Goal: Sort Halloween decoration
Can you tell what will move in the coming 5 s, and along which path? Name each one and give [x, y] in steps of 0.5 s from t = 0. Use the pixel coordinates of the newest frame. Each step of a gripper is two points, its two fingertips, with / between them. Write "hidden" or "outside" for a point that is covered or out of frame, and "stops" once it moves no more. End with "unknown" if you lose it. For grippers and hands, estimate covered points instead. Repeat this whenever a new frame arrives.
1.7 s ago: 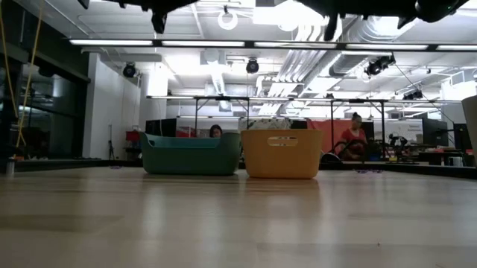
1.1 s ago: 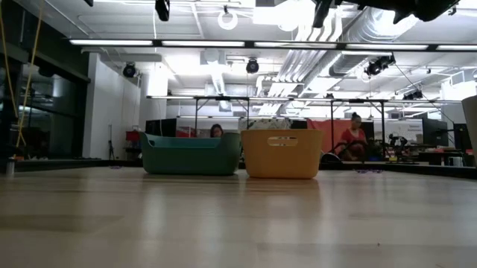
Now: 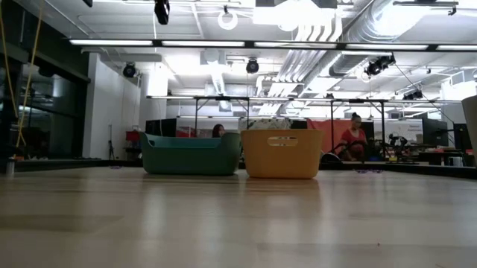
robot's left gripper: outside outside outside outside outside outside outside outside outside [199, 2]/outside [199, 3]/outside
robot's right gripper: outside outside outside outside outside outside [284, 2]/[286, 17] outside outside outside outside

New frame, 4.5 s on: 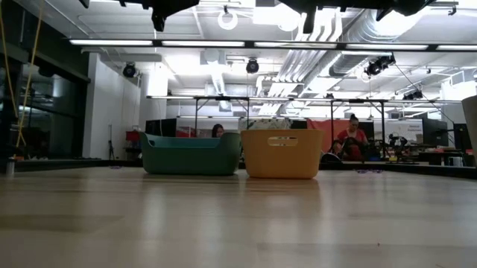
small purple decoration: [116, 167] [116, 167] [116, 167] [116, 167] [116, 167] [116, 167] [114, 167] [104, 167] [95, 167] stops
robot's left gripper: [199, 2]/outside [199, 3]/outside [199, 3]/outside [172, 53]/[177, 48] [110, 134]/[119, 136] [107, 160]/[117, 162] [115, 164]/[124, 166] [114, 166]/[121, 167] [116, 150]/[116, 150] [105, 149]/[107, 150] [93, 162]/[100, 167]
robot's right gripper: outside outside outside outside [264, 4]/[264, 4] [259, 12]/[259, 12] [259, 13]/[259, 13] [259, 13]/[259, 13] [259, 13]/[259, 13] [259, 13]/[259, 13] [260, 24]/[260, 24]

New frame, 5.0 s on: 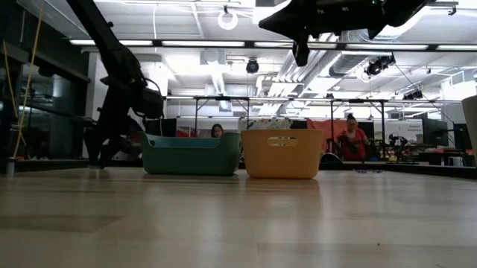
small purple decoration: [95, 167] [103, 159] [133, 118] hidden hidden hidden hidden hidden hidden hidden hidden
robot's left gripper: [93, 162]/[100, 167] [97, 166]/[98, 166] [131, 121]/[131, 121] outside outside outside outside outside outside outside [177, 11]/[177, 6]
robot's right gripper: [260, 24]/[260, 24] [260, 21]/[260, 21] [258, 7]/[258, 7] outside outside outside outside outside outside outside outside

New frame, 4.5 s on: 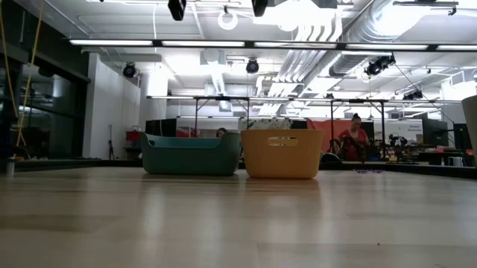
robot's left gripper: outside [177, 11]/[177, 6] [175, 16]/[176, 10] [176, 21]/[177, 16] [176, 21]/[177, 16] [176, 21]/[177, 16] [176, 21]/[177, 16] [177, 18]/[178, 11] outside outside outside
robot's right gripper: outside outside outside outside outside outside outside [388, 5]/[397, 28] outside outside outside

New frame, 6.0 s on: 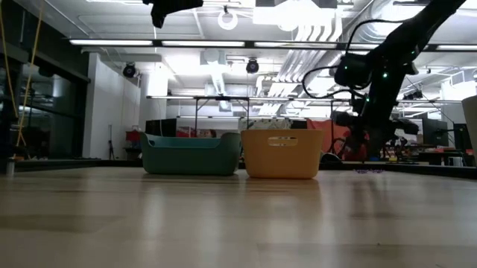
small purple decoration: [361, 171] [361, 171] [358, 165] [325, 108] [283, 35] hidden hidden hidden hidden hidden hidden
robot's right gripper: [354, 154]/[366, 155] [352, 172]/[364, 173] [357, 173]/[358, 173] [327, 122]/[327, 122] outside outside outside outside outside outside outside

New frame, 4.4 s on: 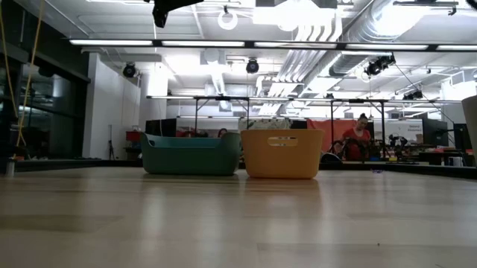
robot's left gripper: outside outside outside [203, 2]/outside outside outside outside stops
robot's right gripper: outside outside outside outside/[332, 5] outside outside outside outside/[259, 6] [330, 111]/[342, 113] [361, 158]/[376, 157] [370, 177]/[382, 175]

